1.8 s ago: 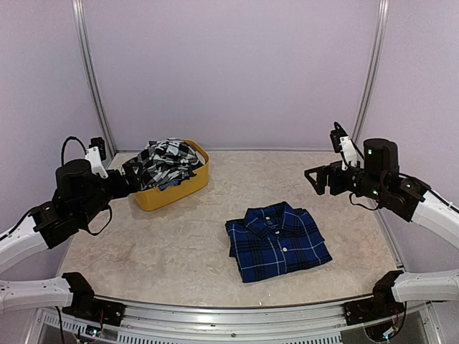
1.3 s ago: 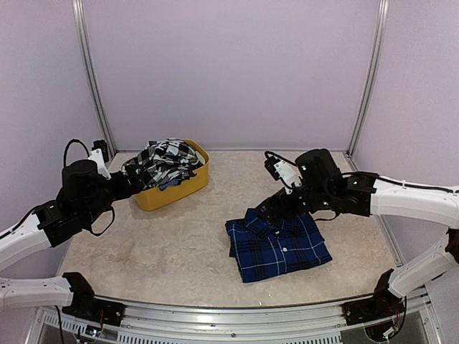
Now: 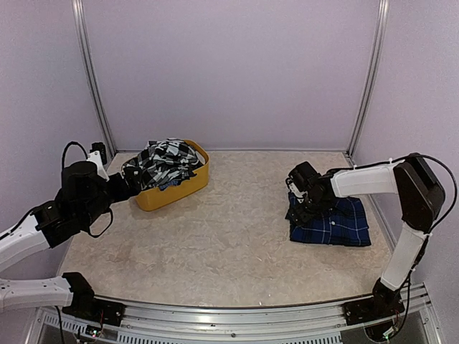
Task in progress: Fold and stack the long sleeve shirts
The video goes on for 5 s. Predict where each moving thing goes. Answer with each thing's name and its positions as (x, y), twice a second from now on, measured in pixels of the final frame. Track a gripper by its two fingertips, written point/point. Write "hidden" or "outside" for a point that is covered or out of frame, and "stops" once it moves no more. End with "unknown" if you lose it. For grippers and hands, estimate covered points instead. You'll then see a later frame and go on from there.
folded blue plaid shirt: (328, 219) (329, 219) (333, 214) (329, 196) (327, 181) (326, 177) stops
black and white checkered shirt: (164, 163) (164, 163) (164, 163) (164, 163) (164, 163) (164, 163) (171, 157) (182, 148) (192, 139) (266, 199) (280, 241)
robot's left gripper: (114, 178)/(141, 170) (116, 180)/(143, 172) (120, 181)/(147, 174) (120, 181)/(147, 174) (119, 181)/(147, 174) (119, 186)/(146, 178) (132, 162)/(159, 156) (162, 156)/(167, 156) (183, 88)/(184, 88) (244, 119)/(248, 119) (195, 163)/(224, 167)
robot's right gripper: (297, 219)/(317, 205) (297, 210)/(323, 202) (313, 226)/(338, 226) (310, 206)/(331, 205) (303, 192)/(322, 186) (301, 181)/(324, 173) (287, 195)/(309, 187) (290, 204)/(311, 196) (297, 196)/(319, 190) (315, 182)/(341, 180) (320, 184)/(346, 182)

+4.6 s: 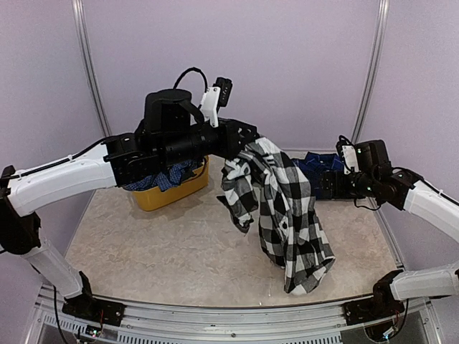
black and white checkered shirt: (279, 210) (280, 245) (280, 245) (280, 245) (280, 245) (280, 245) (280, 245) (276, 240) (279, 232) (282, 249) (286, 257)
yellow laundry basket: (168, 178) (168, 178) (168, 178) (156, 176) (133, 174) (111, 168) stops
crumpled blue gingham shirt: (164, 171) (164, 171) (164, 171) (152, 170) (130, 168) (110, 160) stops
robot's left gripper: (248, 129)/(256, 130) (180, 161)/(208, 162) (152, 179)/(180, 184) (155, 184)/(168, 188) (134, 182)/(143, 182) (120, 171)/(130, 169) (113, 162)/(136, 154) (154, 161)/(179, 159) (206, 217)/(228, 228) (215, 226)/(231, 236) (208, 205)/(226, 213)
robot's right gripper: (318, 182)/(344, 180) (318, 186)/(344, 183) (308, 193)/(333, 190) (306, 199)/(330, 196) (302, 201)/(326, 197) (301, 205)/(323, 200) (286, 237)/(307, 227) (288, 225)/(289, 224) (290, 202)/(291, 202) (295, 251)/(295, 251) (283, 264)/(303, 252)

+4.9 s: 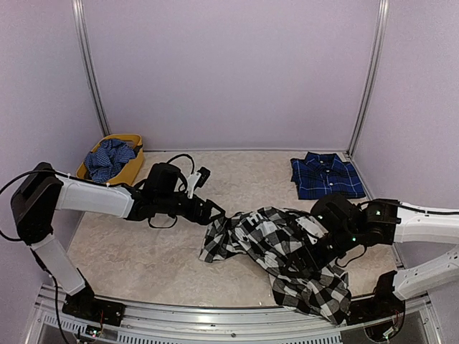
black and white checkered shirt: (286, 257) (286, 257) (283, 254) (287, 229) (269, 198) (255, 205) (253, 214) stops
robot's left gripper: (207, 206)/(224, 214) (199, 240)/(217, 250) (206, 248)/(215, 253) (214, 244)/(214, 245) (172, 134)/(173, 134) (190, 163)/(190, 163) (185, 187)/(186, 186) (168, 176)/(187, 171) (160, 194)/(182, 189) (173, 230)/(193, 226) (188, 233)/(195, 231)
robot's right gripper: (284, 271)/(304, 259) (277, 277)/(299, 262) (292, 272)/(301, 266) (304, 215)/(304, 215) (322, 157)/(331, 152) (315, 182)/(334, 173) (308, 225)/(329, 215) (307, 239)/(325, 230) (315, 239)/(322, 235) (317, 233)/(318, 233) (319, 229)/(319, 229)

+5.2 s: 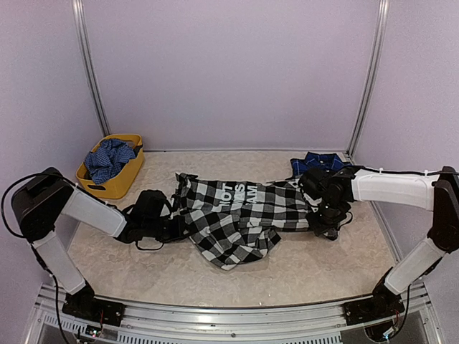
black and white checkered shirt: (252, 214) (233, 205) (231, 210) (226, 177) (229, 169) (217, 169) (209, 178) (233, 203) (233, 217) (232, 213) (233, 217)
robot's left gripper: (193, 231)/(193, 231) (160, 168)/(160, 168) (158, 175)/(158, 175) (142, 113)/(142, 113) (119, 78)/(119, 77) (60, 87)/(60, 87) (42, 68)/(42, 68) (138, 112)/(138, 112) (169, 160)/(169, 160) (170, 149)/(171, 148) (150, 156)/(164, 148)
robot's right gripper: (320, 228)/(320, 228) (323, 206)/(323, 206) (324, 197)/(324, 197) (327, 136)/(327, 136) (341, 106)/(341, 105) (365, 116)/(365, 116) (374, 105)/(374, 105) (322, 123)/(323, 123) (296, 162)/(296, 162) (295, 155)/(297, 153) (303, 162)/(322, 150)

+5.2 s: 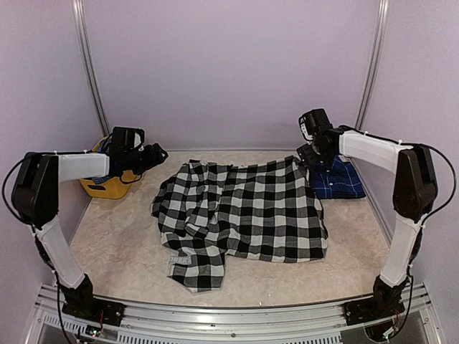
robot's left gripper: (152, 163)/(168, 155) (171, 202)/(188, 196) (178, 221)/(194, 215) (166, 224)/(182, 218) (154, 226)/(172, 220) (167, 234)/(185, 229) (170, 244)/(189, 239) (160, 247)/(180, 243) (173, 230)/(188, 226) (186, 233)/(190, 232) (191, 163)/(192, 163)
robot's right gripper: (305, 157)/(328, 146) (287, 213)/(309, 202) (284, 238)/(305, 233) (287, 234)/(309, 229) (289, 233)/(310, 226) (288, 245)/(308, 242) (287, 248)/(308, 246) (289, 249)/(311, 246) stops

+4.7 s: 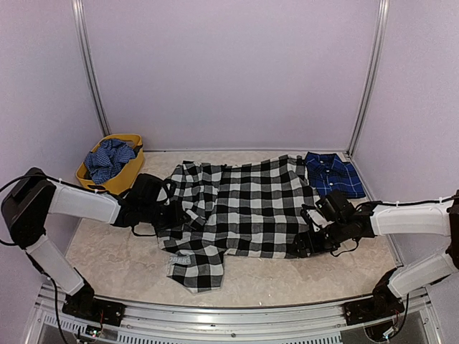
robot's left gripper: (189, 218)/(189, 218) (191, 125)/(191, 125) (201, 173)/(201, 173) (186, 177)/(197, 170) (186, 220)/(202, 219) (180, 269)/(203, 277) (188, 278)/(204, 285) (187, 282)/(187, 282) (184, 237)/(185, 238) (195, 239)/(195, 239) (195, 239)/(196, 239)
robot's right gripper: (290, 252)/(312, 248) (290, 252)/(312, 248) (290, 253)/(311, 249) (289, 249)/(311, 245) (284, 248)/(305, 242) (266, 266)/(286, 256) (265, 266)/(286, 256) (266, 260)/(288, 249) (262, 256)/(284, 245) (229, 274)/(244, 259) (214, 274)/(228, 258)

